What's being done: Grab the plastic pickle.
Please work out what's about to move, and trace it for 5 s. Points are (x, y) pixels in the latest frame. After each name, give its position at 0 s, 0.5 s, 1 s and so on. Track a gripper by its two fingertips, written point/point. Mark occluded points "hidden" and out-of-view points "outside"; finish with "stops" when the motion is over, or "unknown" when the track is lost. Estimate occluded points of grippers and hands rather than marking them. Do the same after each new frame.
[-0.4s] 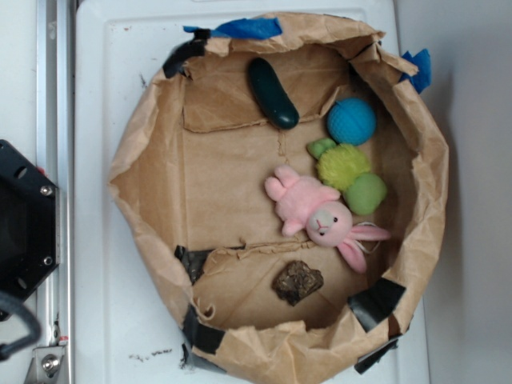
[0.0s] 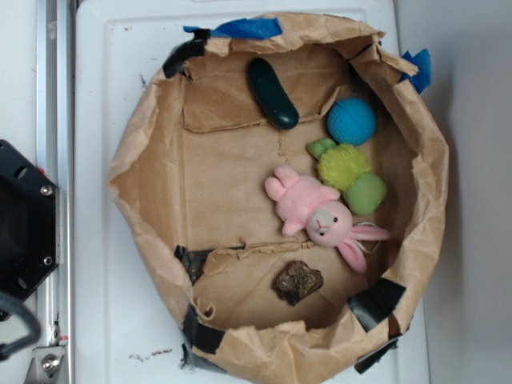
black robot gripper: outside outside (206, 144)/(270, 164) (210, 133)/(271, 153) (216, 115)/(274, 135) (222, 97)/(277, 117) (226, 86)/(278, 105) (244, 69)/(295, 87) (260, 83)/(308, 101) (257, 89)/(303, 107) (253, 90)/(299, 109)

